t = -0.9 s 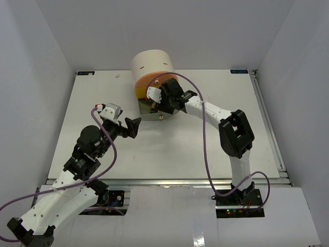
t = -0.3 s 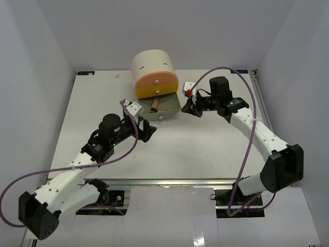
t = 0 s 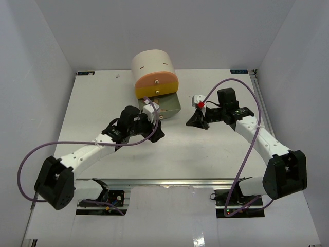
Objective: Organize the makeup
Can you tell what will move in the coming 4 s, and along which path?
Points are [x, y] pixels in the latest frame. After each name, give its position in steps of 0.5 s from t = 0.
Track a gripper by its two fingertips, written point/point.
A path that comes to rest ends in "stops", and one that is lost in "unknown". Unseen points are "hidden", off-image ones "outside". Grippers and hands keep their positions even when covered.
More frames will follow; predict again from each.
gray-green drawer: [159, 107] [159, 106] [159, 104] [158, 100] hidden hidden [156, 94] stops
robot's left gripper: [156, 127]/[164, 135] [159, 122]/[164, 128] [158, 118]/[160, 123] [156, 113]/[159, 119] [153, 99]/[158, 107] [150, 94]/[158, 104] [151, 91]/[163, 102] [142, 104]/[155, 113] [131, 110]/[147, 119]
robot's right gripper: [185, 124]/[185, 124] [185, 123]/[185, 123] [185, 123]/[185, 123] [186, 123]/[186, 122] [187, 121]/[187, 121] [188, 120]/[188, 119] [190, 119]/[191, 117] [198, 117]/[205, 104] [207, 122]/[219, 113]

